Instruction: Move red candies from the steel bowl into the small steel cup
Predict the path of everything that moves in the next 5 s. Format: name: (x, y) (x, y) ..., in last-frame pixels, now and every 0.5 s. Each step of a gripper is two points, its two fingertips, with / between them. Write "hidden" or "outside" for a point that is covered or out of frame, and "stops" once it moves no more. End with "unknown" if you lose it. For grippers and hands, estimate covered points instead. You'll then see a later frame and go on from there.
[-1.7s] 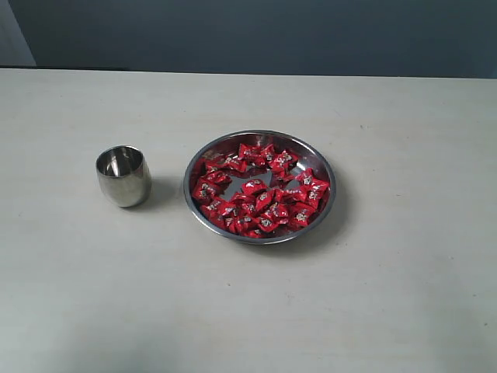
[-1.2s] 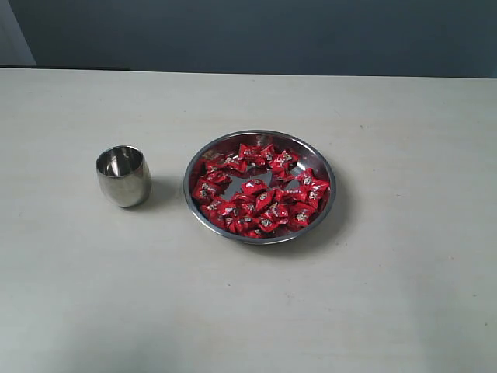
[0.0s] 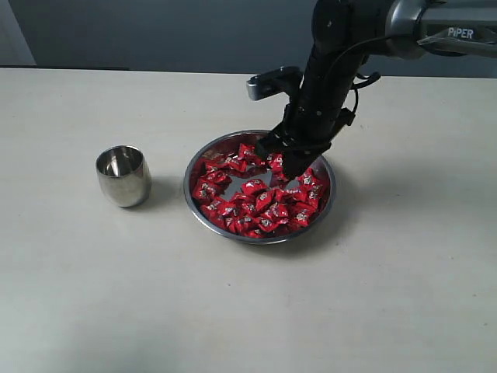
red wrapped candy: (253, 186) (253, 186) (253, 188) (252, 191) (252, 194) (255, 184) hidden hidden hidden (115, 157) hidden
red wrapped candy: (264, 200) (264, 200) (263, 200) (262, 201) (261, 202) (252, 188) (248, 179) stops
robot's right gripper: (286, 176)/(292, 174) (240, 191)/(259, 179) (256, 202)/(274, 189) (255, 201)/(274, 189) (256, 211)/(274, 199) (262, 197)/(263, 196) (252, 172)/(253, 171) (160, 149)/(161, 148) (122, 156)/(123, 155) (109, 156)/(123, 150) (215, 156)/(230, 147)

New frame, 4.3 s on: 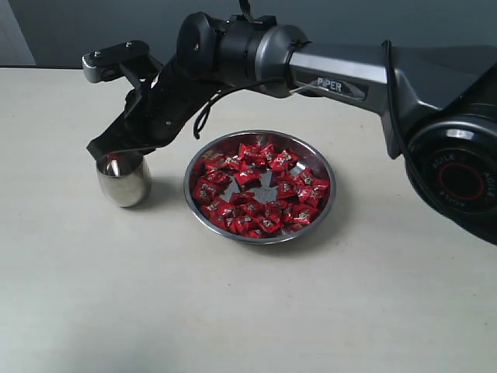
red wrapped candy: (283, 161) (283, 161) (283, 161) (282, 164) (278, 165) (268, 154) (192, 143) (127, 150) hidden hidden hidden
robot's right gripper: (117, 155)/(120, 154) (150, 156)/(166, 146) (261, 156)/(275, 149) (262, 170)/(285, 156) (270, 174)/(283, 166) (270, 164)/(270, 164) (195, 146)/(196, 146) (89, 137)/(89, 137) (102, 145)/(106, 144) (121, 138)/(144, 127) (231, 162)/(248, 152)

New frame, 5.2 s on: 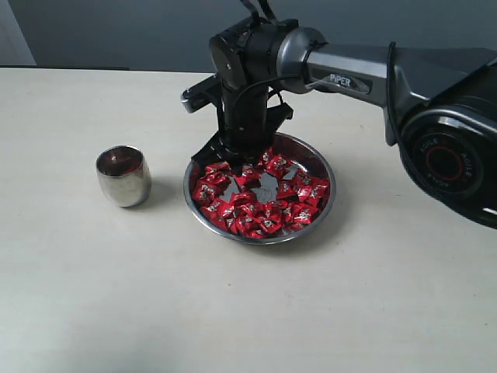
robot's right gripper: (233, 174)/(250, 164) (231, 191)/(248, 181) (241, 185)/(241, 185) (236, 190)/(258, 173) (236, 188)/(257, 173) (245, 182)/(249, 180) (201, 152)/(202, 152) (123, 143)/(124, 143) (107, 143)/(112, 141) (136, 164)/(159, 151) (207, 166)/(227, 155)

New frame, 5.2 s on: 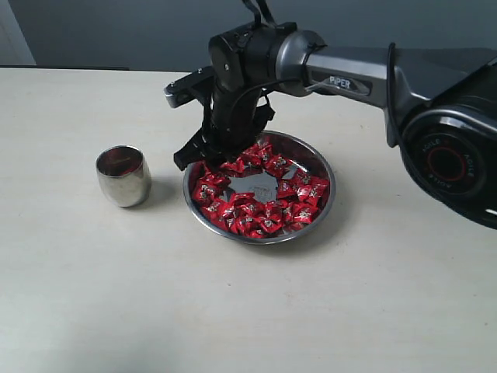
robot's right gripper: (208, 174)/(227, 163) (216, 169)/(233, 157) (224, 176)/(232, 170) (203, 154)/(213, 148) (108, 147)/(120, 141) (105, 147)/(118, 140) (130, 152)/(146, 142) (203, 171)/(217, 163) (196, 192)/(216, 181) (200, 188)/(219, 176) (207, 184)/(213, 180)

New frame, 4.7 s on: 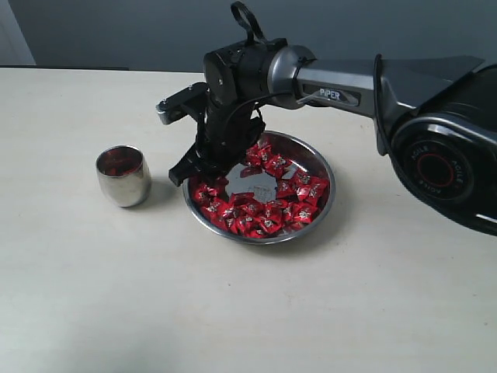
red wrapped candy: (217, 185) (214, 175) (199, 157) (149, 154) (116, 163) (115, 171) stops
robot's right gripper: (203, 186)/(217, 177) (212, 185)/(212, 185) (203, 163)/(203, 163) (100, 147)/(100, 147) (102, 152)/(103, 152) (128, 161)/(148, 150) (203, 174)/(222, 163) (201, 204)/(219, 194) (211, 202)/(211, 201) (206, 182)/(206, 182) (211, 177)/(212, 176)

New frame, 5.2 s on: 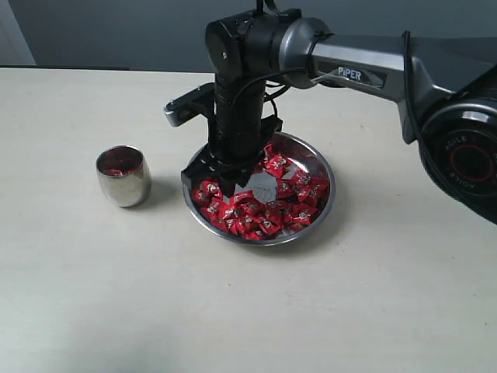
red wrapped candy: (229, 211) (228, 211) (230, 196) (208, 167) (131, 147) (112, 157) (120, 170) stops
robot's right gripper: (219, 198)/(234, 188) (224, 215)/(244, 201) (235, 204)/(235, 204) (222, 178)/(222, 178) (119, 135)/(119, 135) (104, 149)/(113, 146) (146, 153)/(167, 141) (223, 166)/(242, 154) (244, 190)/(263, 179) (234, 203)/(253, 193) (240, 204)/(258, 193)

